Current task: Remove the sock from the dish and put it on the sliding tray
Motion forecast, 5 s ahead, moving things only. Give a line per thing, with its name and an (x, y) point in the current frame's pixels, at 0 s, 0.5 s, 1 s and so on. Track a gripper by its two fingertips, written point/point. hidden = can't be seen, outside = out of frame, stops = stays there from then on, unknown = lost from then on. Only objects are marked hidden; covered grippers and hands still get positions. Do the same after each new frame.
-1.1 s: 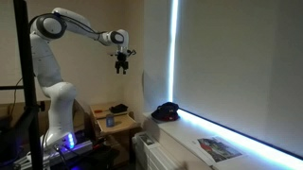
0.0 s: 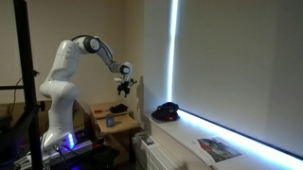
black sock: (119, 108) (119, 108) (119, 108) (119, 108) (119, 108) (119, 108) (119, 108) (119, 108) (119, 106) (119, 103) (118, 97)
gripper: (126, 97)/(120, 95) (118, 98)/(112, 97) (118, 99)/(111, 98) (114, 106)/(109, 104) (117, 107)/(112, 105) (116, 107)/(112, 105) (118, 108)/(114, 106) (118, 110)/(116, 109) (118, 108)/(117, 108) (116, 99)/(116, 98) (117, 87)/(116, 87)

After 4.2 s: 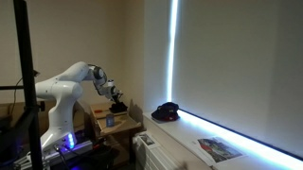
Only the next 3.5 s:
black sock: (119, 106) (118, 101) (118, 95) (118, 94) (120, 111) (121, 118) stops
gripper: (118, 105)/(118, 105) (116, 94)/(116, 94) (116, 84)/(116, 84) (117, 92)/(116, 92) (115, 112)/(115, 112) (118, 118)/(118, 117) (119, 118)/(119, 117) (118, 106)/(116, 104)

